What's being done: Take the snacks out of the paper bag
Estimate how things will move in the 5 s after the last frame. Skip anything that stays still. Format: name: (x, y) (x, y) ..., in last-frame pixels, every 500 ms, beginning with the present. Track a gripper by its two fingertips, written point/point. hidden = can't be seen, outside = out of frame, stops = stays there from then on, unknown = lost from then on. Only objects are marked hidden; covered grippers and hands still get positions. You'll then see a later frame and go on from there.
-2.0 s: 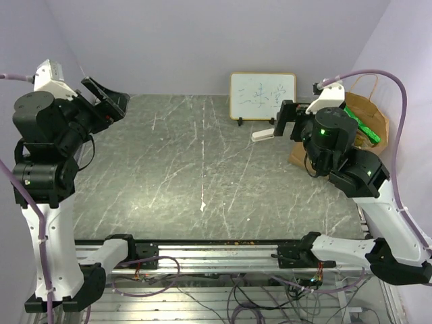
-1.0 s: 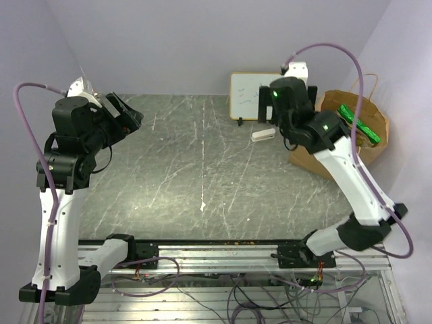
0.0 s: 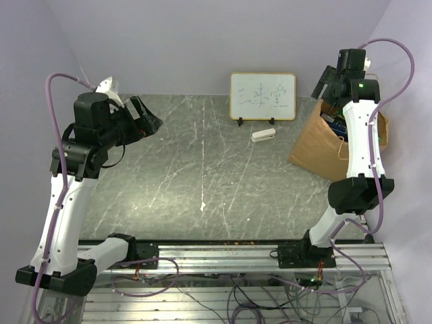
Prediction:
brown paper bag: (340, 137) (340, 137) (338, 138) (318, 137) (291, 136) (263, 136) stops
green Chuba cassava chips bag: (358, 126) (358, 126) (357, 128) (335, 131) hidden hidden (265, 120) stops
blue Burts crisps bag: (338, 126) (338, 126) (331, 126) hidden hidden hidden (254, 132) stops
robot's left gripper: (140, 130)/(162, 122) (142, 130)/(163, 121) (144, 130)/(164, 121) (149, 134)/(168, 124) (149, 137)/(167, 127) (154, 140)/(170, 128) (157, 140)/(172, 127) (160, 142)/(174, 128) (163, 142)/(177, 128) stops
robot's right gripper: (319, 98)/(340, 107) (318, 105)/(325, 108) (314, 105)/(315, 105) (283, 115)/(283, 115) (240, 139)/(241, 139) (241, 137)/(259, 134) (300, 113)/(326, 119) (297, 128)/(311, 140) (292, 123)/(298, 133) (296, 113)/(299, 122) (299, 114)/(299, 115)

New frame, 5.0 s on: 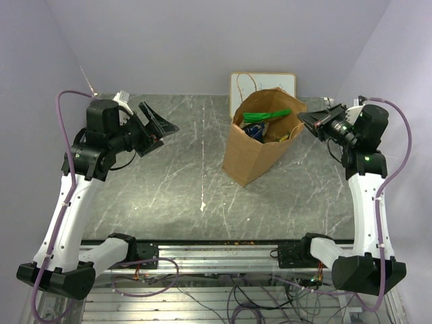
brown paper bag: (262, 136) (276, 137) (271, 142) (241, 144) (227, 150) (231, 153) (235, 153) (248, 149) (280, 138) (277, 148) (261, 153)
green Chuba cassava chips bag: (265, 120) (275, 117) (267, 120) (234, 123) (221, 131) (226, 132) (230, 131) (240, 128) (262, 122) (257, 134) (241, 147)
blue Burts crisps bag: (254, 132) hidden (261, 132) (233, 137) (221, 144) (224, 142) (228, 141) (239, 139) (265, 136) (265, 149) (256, 161)
robot's left gripper: (163, 142)/(178, 129) (164, 142)/(179, 129) (164, 142)/(179, 129) (165, 140)/(179, 127) (164, 142)/(179, 128) (177, 117)/(190, 104) (199, 109)/(208, 101) (210, 94)/(210, 94) (239, 109)/(239, 109) (242, 145)/(242, 145) (214, 168)/(219, 165)
robot's right gripper: (300, 114)/(300, 115) (316, 107)/(317, 107) (272, 112)/(272, 112) (250, 117)/(250, 116) (246, 122)/(246, 122) (251, 128)/(251, 128) (255, 130)/(255, 130) (279, 122)/(280, 122) (336, 102)/(337, 102) (276, 109)/(277, 109) (260, 119)/(260, 119)

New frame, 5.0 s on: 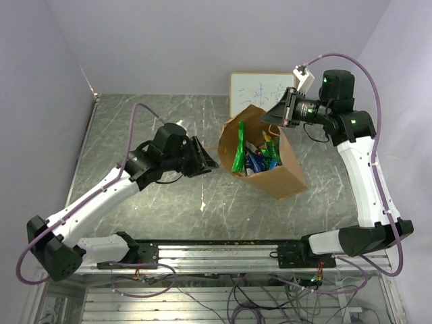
brown paper bag: (260, 153) (259, 155) (254, 160) (254, 159) (270, 153) (278, 154) (274, 161) (278, 161) (279, 161) (282, 158) (286, 152)
green Chuba cassava chips bag: (240, 148) (235, 150) (230, 160) (231, 159) (246, 161) (253, 161) (247, 168) (252, 171) (253, 171) (260, 166) (269, 158)
blue Burts crisps bag: (254, 163) (252, 163) (248, 170) (250, 169) (260, 168) (268, 166) (264, 168) (267, 169) (268, 169) (278, 169) (292, 169)
robot's left gripper: (210, 169)/(218, 166) (208, 158)/(223, 155) (184, 154)/(206, 150) (205, 174)/(213, 173) (238, 175)/(238, 175) (252, 172)/(252, 172) (224, 173)/(236, 172) (246, 178)/(256, 175) (248, 176)/(258, 172) (258, 171)/(263, 169) (263, 159)/(263, 159)
robot's right gripper: (260, 119)/(260, 119) (249, 131)/(250, 131) (253, 127)/(253, 127) (261, 128)/(262, 128) (292, 99)/(293, 98) (286, 97)/(286, 97) (272, 115)/(273, 115) (276, 110)/(277, 110) (281, 110)/(281, 110) (281, 114)/(282, 114) (291, 112)/(291, 112)

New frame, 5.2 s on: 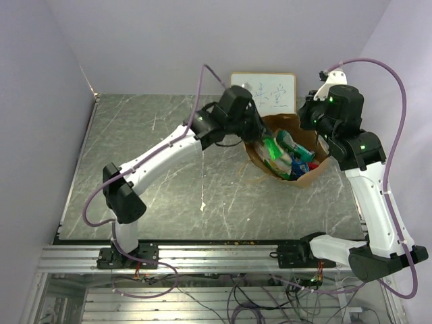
brown paper bag: (288, 150) (287, 151) (287, 151) (287, 151) (287, 151) (288, 149) (284, 152) (278, 162) (273, 172) (277, 169) (275, 168)
green Chuba cassava chips bag: (273, 154) (240, 115) (186, 105) (168, 109) (172, 111) (176, 139) (178, 156) stops
blue Burts crisps bag: (298, 169) (291, 170) (285, 171) (285, 170) (285, 169) (285, 169) (282, 172) (276, 179) (271, 185) (277, 182) (280, 181)
robot's left gripper: (273, 136)/(273, 136) (254, 87)/(254, 87) (169, 54)/(169, 54) (161, 93)/(161, 93) (170, 94)/(170, 94) (169, 159)/(170, 158) (178, 202)/(187, 186) (178, 172)/(189, 157) (233, 177)/(247, 177) (255, 185)/(265, 183) (270, 184)/(276, 180)
robot's right gripper: (299, 111)/(300, 111) (306, 108)/(307, 108) (304, 108)/(305, 108) (304, 109)/(305, 109) (305, 110)/(306, 110) (299, 112)/(300, 112) (293, 116)/(294, 116) (264, 149)/(264, 149) (265, 146)/(266, 146) (274, 134)/(275, 133) (275, 132)/(275, 132)

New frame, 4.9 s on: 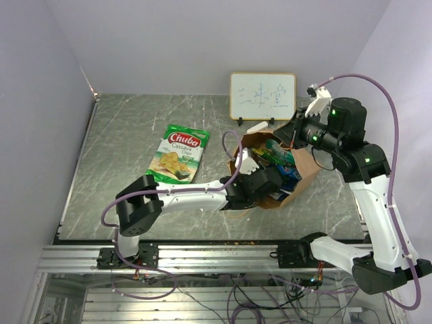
blue Burts crisps bag: (280, 181) (279, 180) (279, 180) (278, 181) (278, 181) (278, 180) (272, 177) (262, 168) (219, 136) (194, 129) (190, 126)
robot's left gripper: (272, 183)/(278, 179) (261, 188)/(267, 183) (261, 185)/(267, 180) (259, 181)/(266, 175) (258, 184)/(264, 179) (262, 178)/(266, 175) (264, 172)/(264, 172) (263, 149)/(263, 149) (219, 125)/(219, 125) (182, 110)/(182, 110) (181, 104)/(181, 104)
robot's right gripper: (275, 132)/(275, 132) (275, 132)/(276, 132) (276, 134)/(276, 134) (277, 135)/(277, 134) (277, 134)/(278, 134) (277, 134)/(278, 134) (280, 134)/(280, 134) (290, 127)/(290, 127) (291, 122)/(291, 122) stops

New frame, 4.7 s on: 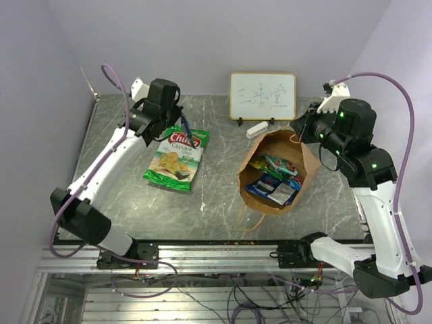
blue Burts crisps bag: (188, 130) (192, 122) (184, 137) (182, 145) (178, 155) stops
robot's left gripper: (178, 111)/(178, 111) (183, 103)/(183, 103) (169, 137)/(169, 137) (165, 153)/(165, 153) (162, 172)/(162, 169) (161, 174)/(167, 155) (223, 164)/(241, 170) (267, 188)/(269, 211) (274, 197)/(273, 215) (276, 197)/(276, 202) (276, 187)/(276, 187)

